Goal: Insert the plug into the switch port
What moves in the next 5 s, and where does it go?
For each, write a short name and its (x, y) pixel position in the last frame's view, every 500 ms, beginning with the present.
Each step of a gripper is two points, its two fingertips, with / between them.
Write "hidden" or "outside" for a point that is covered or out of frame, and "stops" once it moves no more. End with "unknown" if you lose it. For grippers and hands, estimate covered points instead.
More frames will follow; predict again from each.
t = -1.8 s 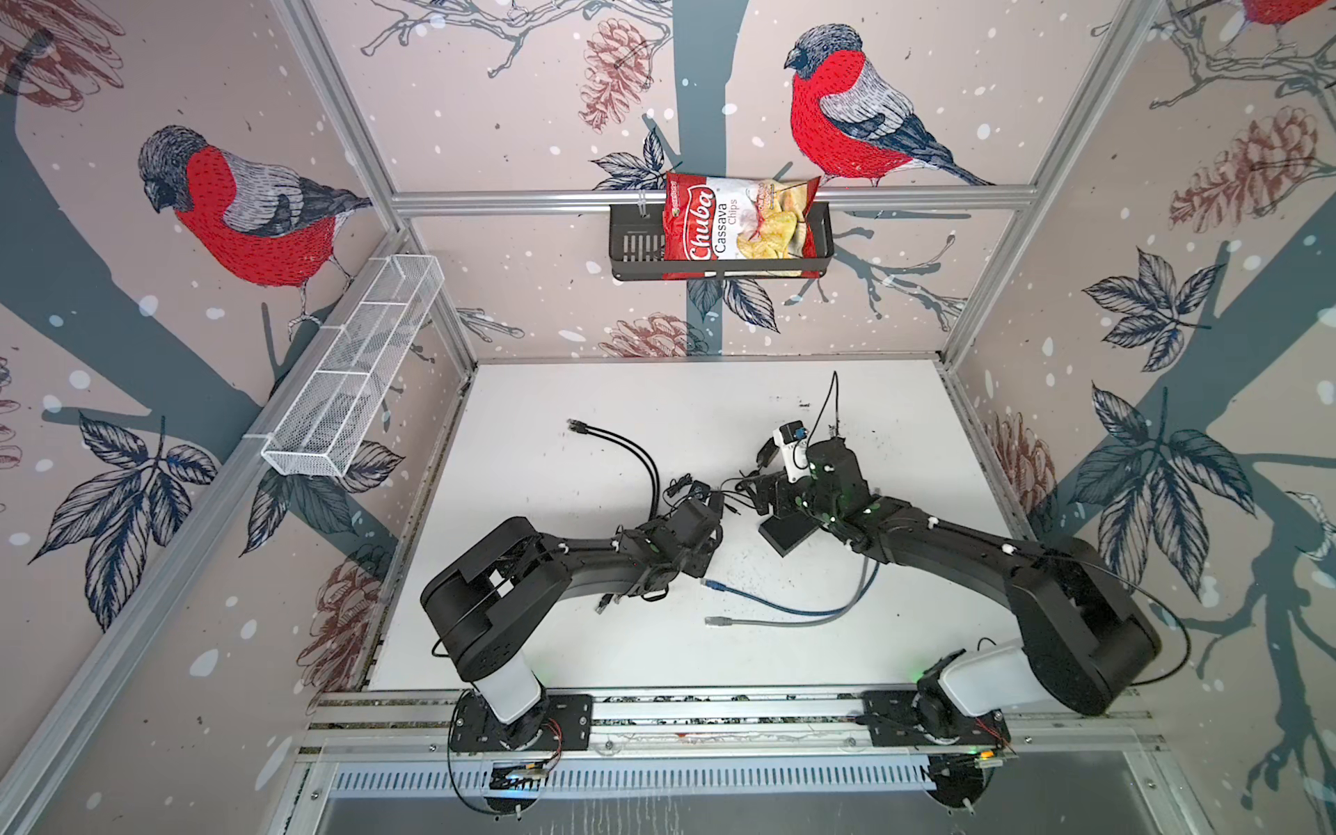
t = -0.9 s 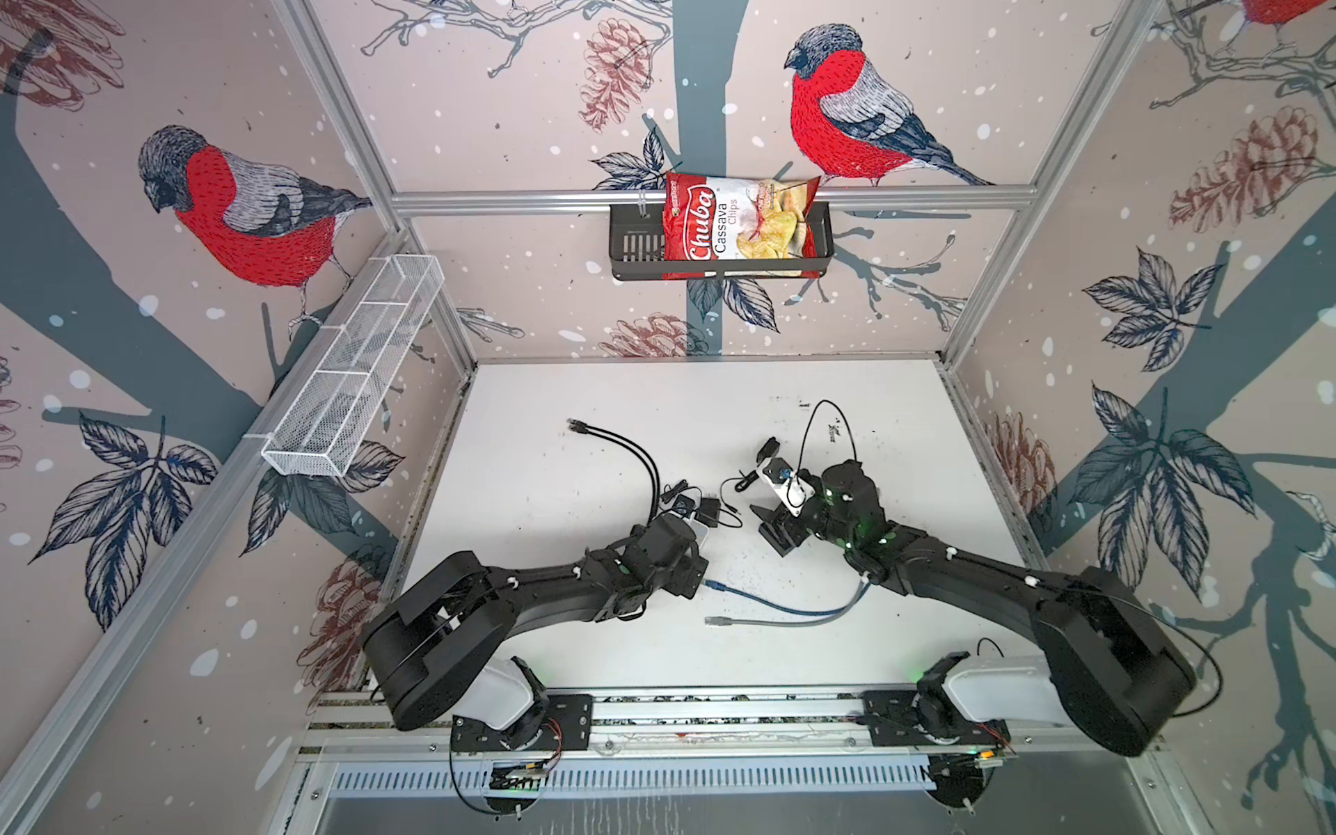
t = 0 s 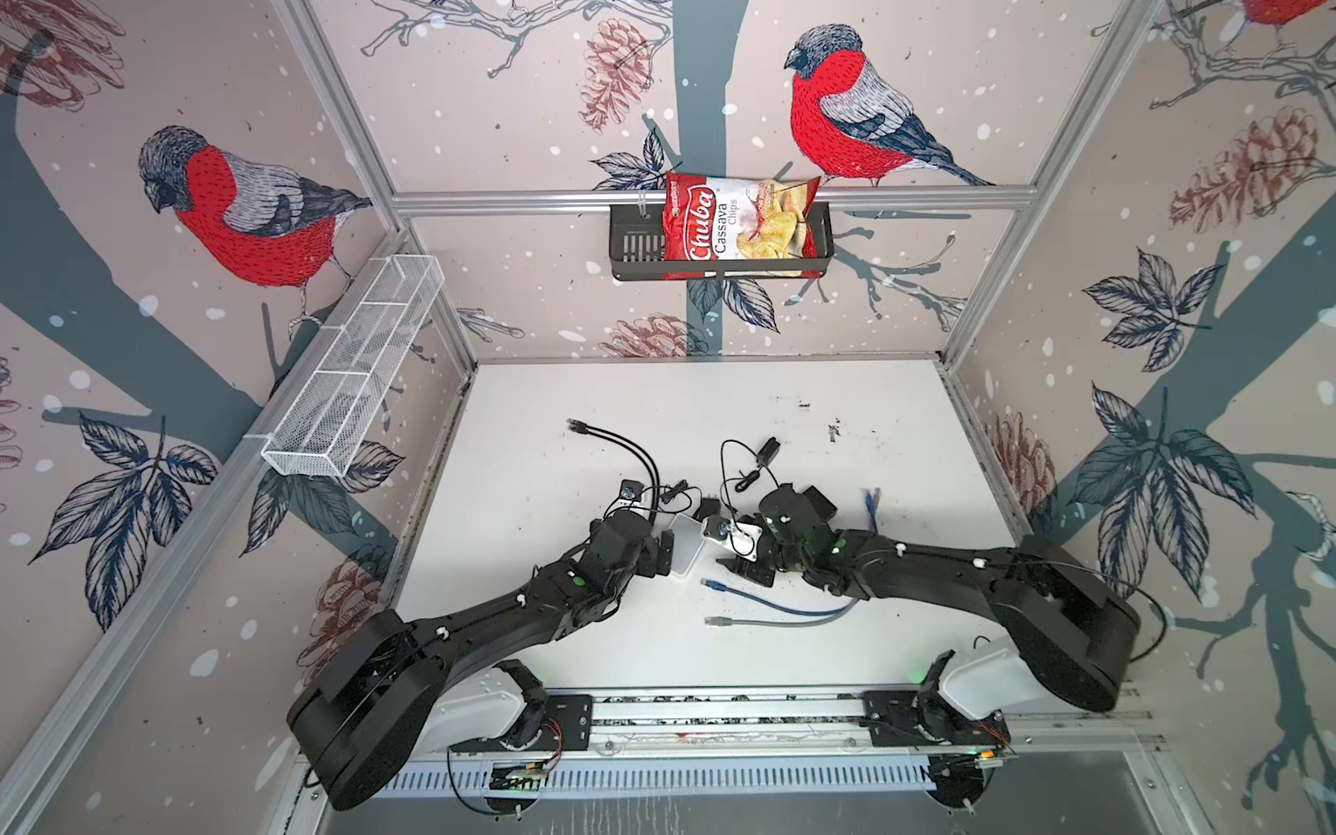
robot's left gripper: (620, 523)/(669, 532) (620, 524)/(668, 534) (622, 522)/(670, 533) (626, 517)/(673, 527) (640, 514)/(686, 524) (639, 524)/(684, 531) (641, 523)/(686, 528) (647, 526)/(690, 530) (650, 530)/(692, 534) stops
robot's right gripper: (719, 561)/(726, 533) (715, 589)/(721, 567) (713, 593)/(717, 579) (718, 579)/(720, 573) (718, 555)/(720, 550) (719, 554)/(722, 549) (717, 557)/(720, 551) (711, 565)/(714, 560) (711, 554)/(714, 549) stops

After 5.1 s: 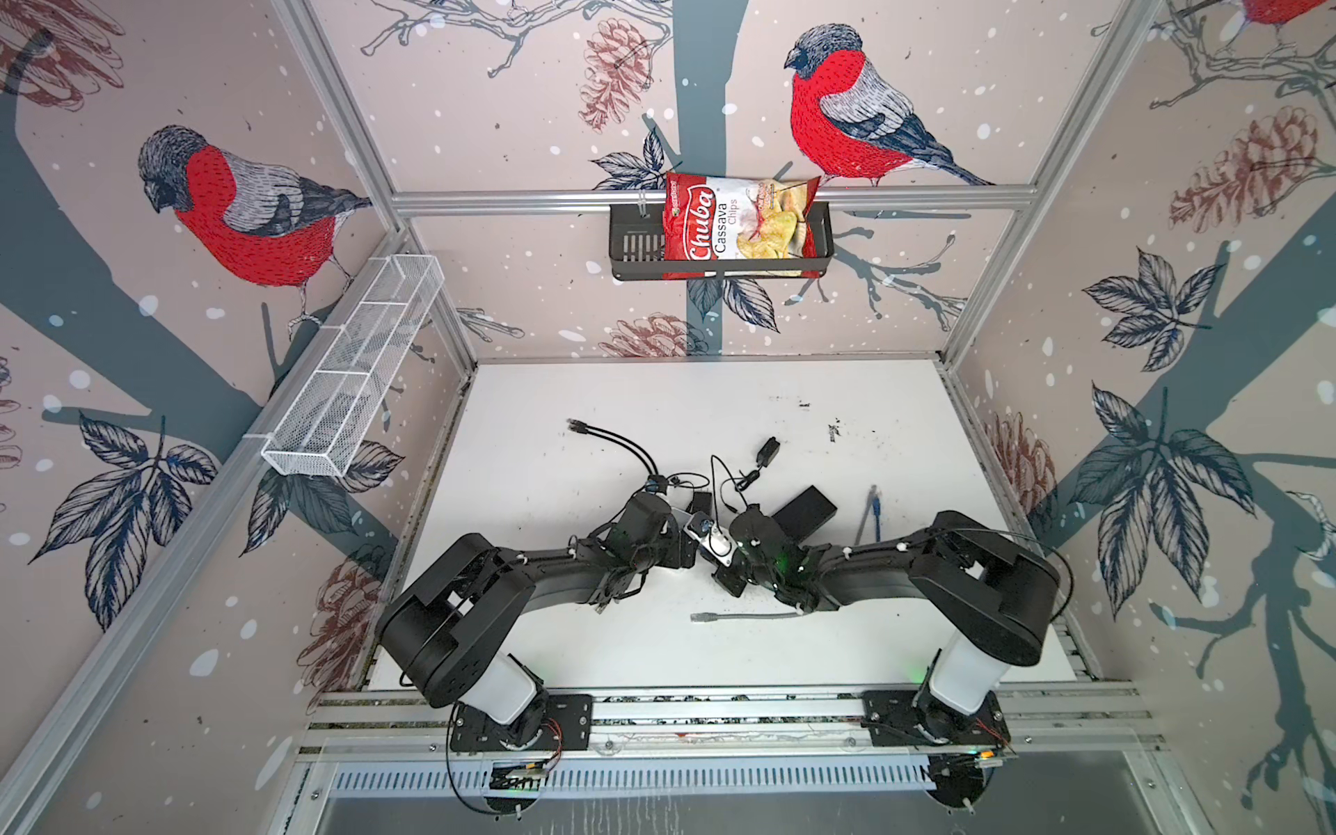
robot's left gripper: (660, 532)/(699, 537) (658, 532)/(697, 537) (650, 529)/(691, 534) (639, 521)/(675, 522) (643, 528)/(672, 529) (648, 531)/(674, 532) (652, 532)/(677, 534) stops

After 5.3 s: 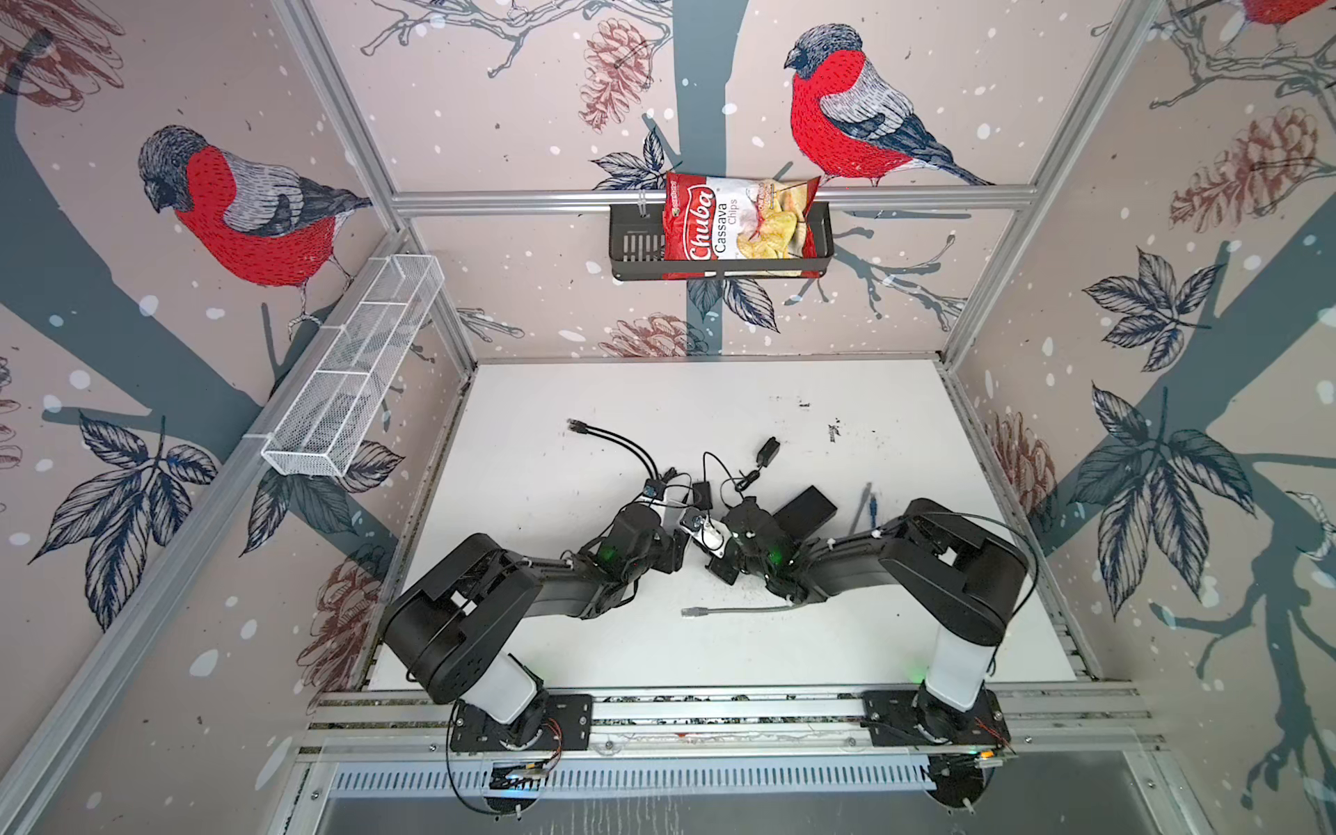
robot's left gripper: (659, 527)/(689, 536) (654, 529)/(697, 540) (654, 533)/(696, 545) (651, 531)/(694, 542) (651, 527)/(694, 536) (651, 526)/(693, 535) (644, 522)/(689, 532) (634, 522)/(679, 537) (618, 525)/(665, 537) stops
robot's right gripper: (695, 542)/(698, 537) (696, 543)/(699, 538) (696, 544)/(703, 532) (694, 552)/(703, 535) (687, 567)/(710, 521) (692, 568)/(715, 522) (708, 530)/(743, 491) (715, 538)/(746, 495) (717, 595)/(723, 559) (711, 622)/(712, 595) (700, 614)/(700, 604)

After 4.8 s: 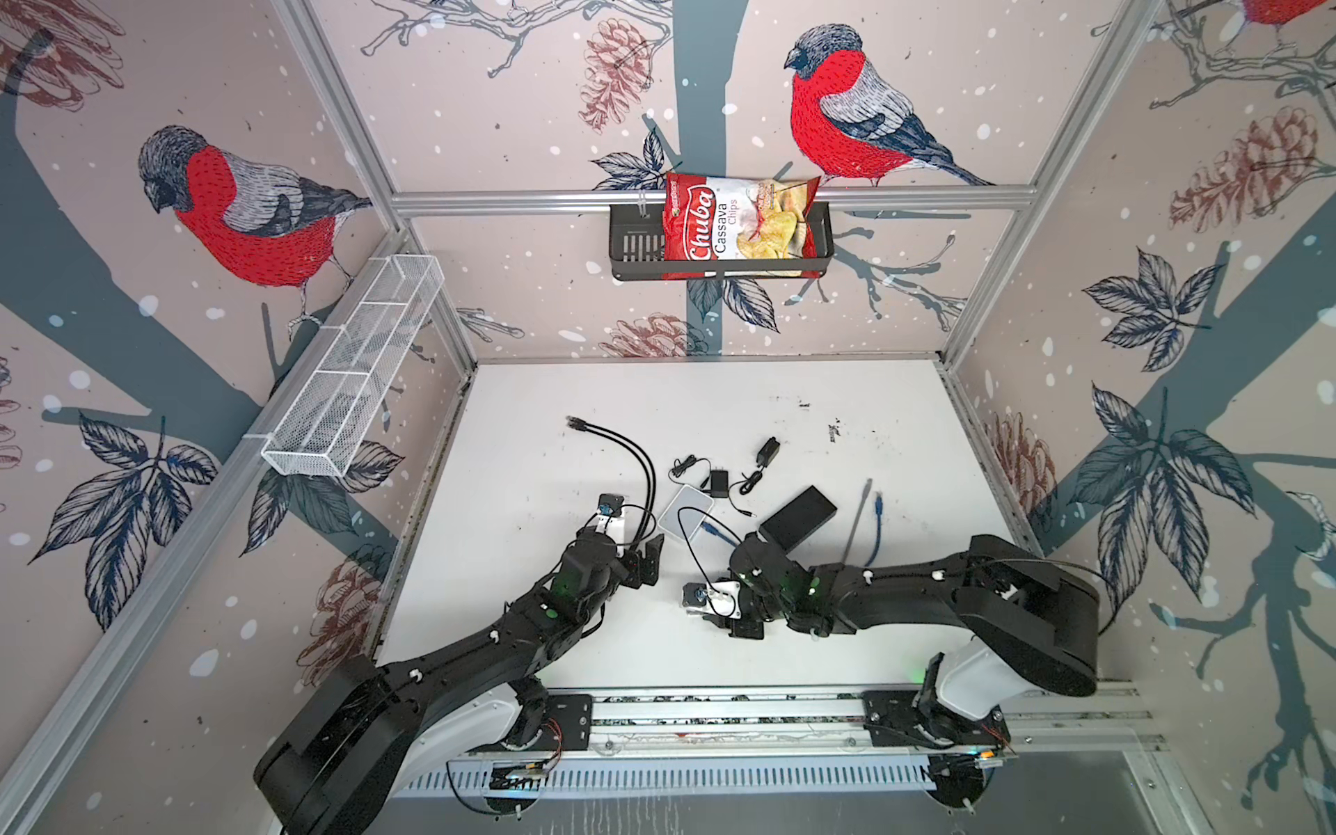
robot's left gripper: (613, 525)/(660, 536) (613, 524)/(660, 534) (617, 503)/(665, 507) (644, 491)/(688, 497) (657, 505)/(698, 510) (661, 508)/(700, 513) (664, 509)/(702, 515) (666, 511)/(704, 516) (664, 498)/(703, 503) (669, 509)/(707, 514) (669, 509)/(707, 515)
robot's right gripper: (706, 619)/(706, 599) (701, 606)/(701, 599) (713, 558)/(716, 552) (711, 538)/(714, 533) stops

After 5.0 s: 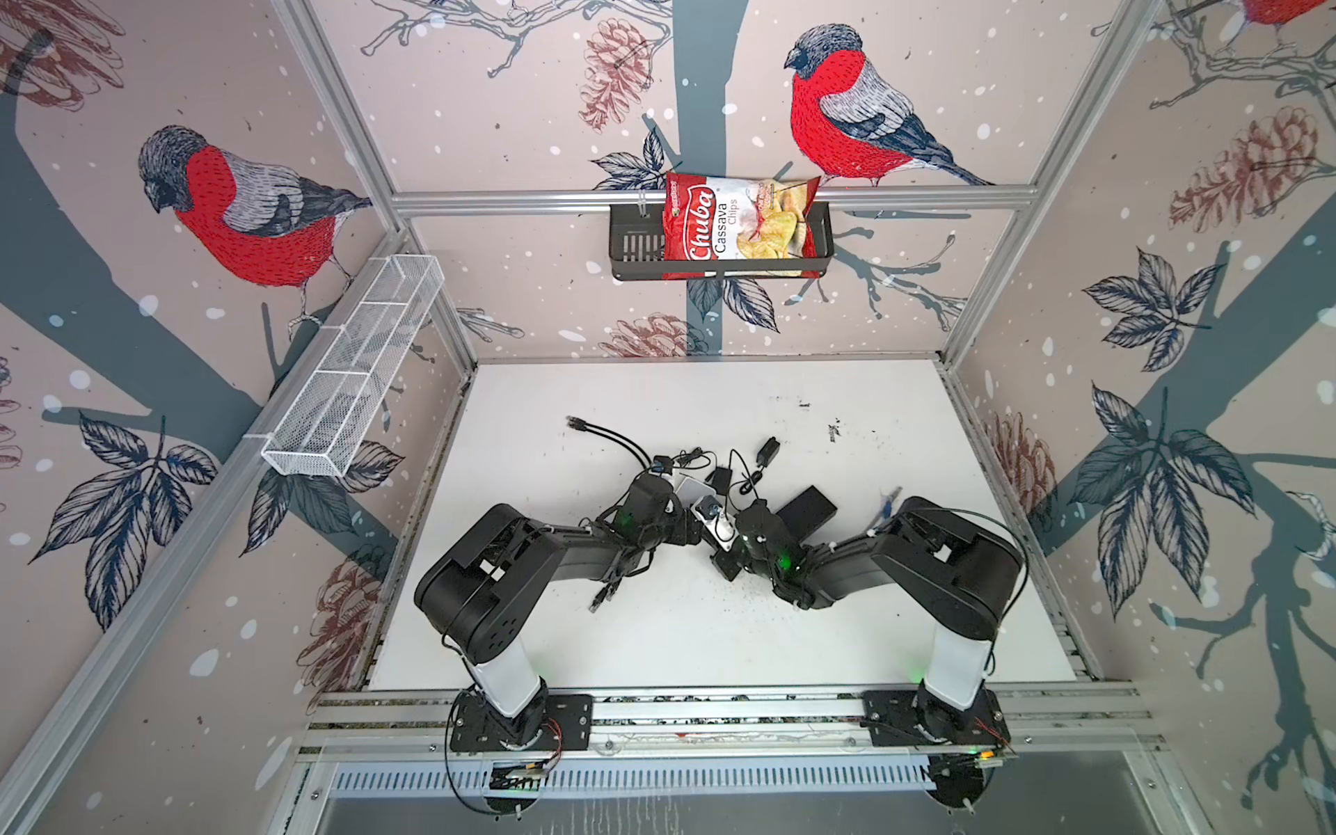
robot's left gripper: (669, 509)/(707, 515) (669, 511)/(707, 518) (668, 513)/(707, 522) (667, 517)/(706, 526) (670, 508)/(708, 516) (676, 511)/(708, 513) (661, 483)/(683, 483) (665, 499)/(666, 500) (671, 502)/(672, 502) stops

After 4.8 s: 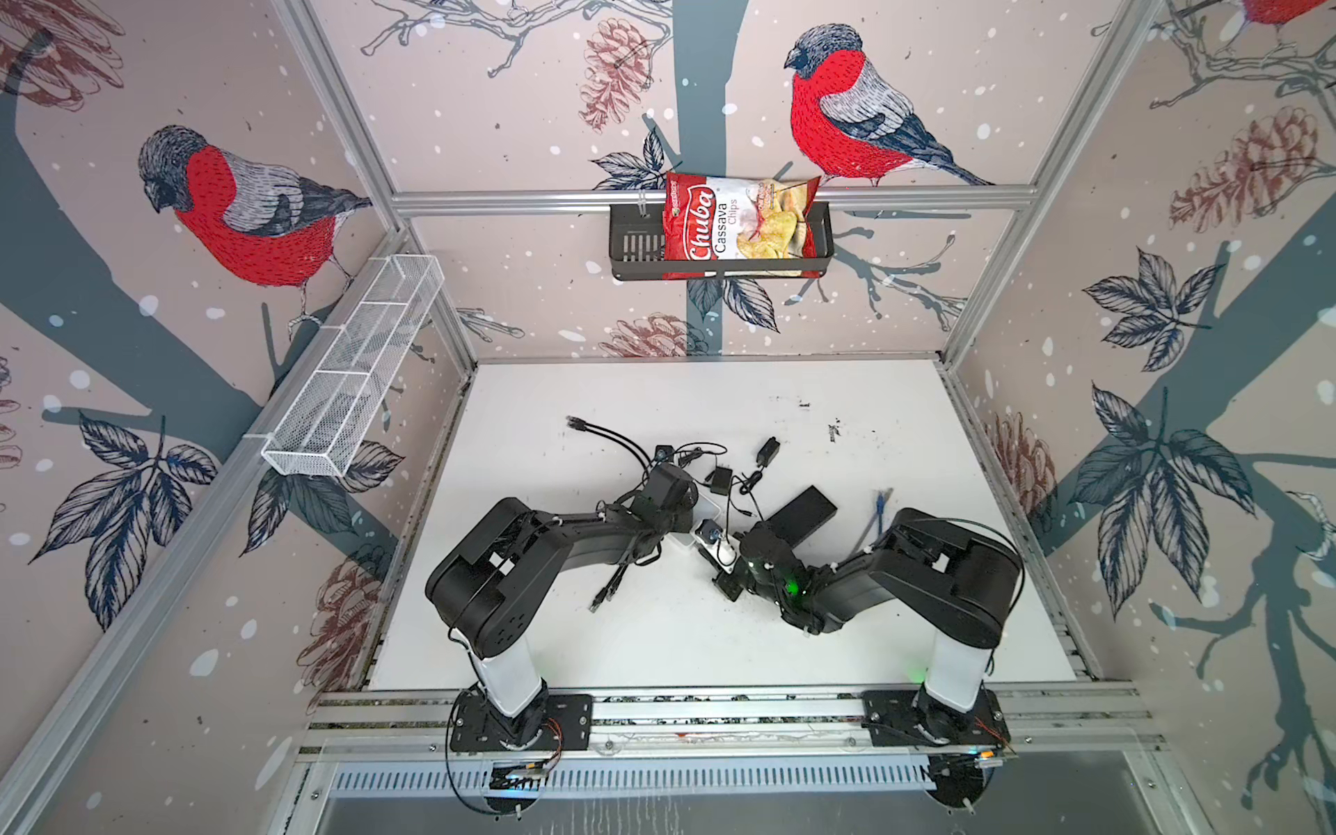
robot's left gripper: (676, 504)/(678, 504) (675, 508)/(676, 508) (675, 511)/(676, 512) (678, 517)/(679, 517) (696, 519)/(697, 520) (699, 517)/(700, 517) (710, 531)/(712, 531) (709, 523)/(711, 523) (692, 501)/(700, 503) (671, 508)/(679, 509) (676, 513)/(684, 513)

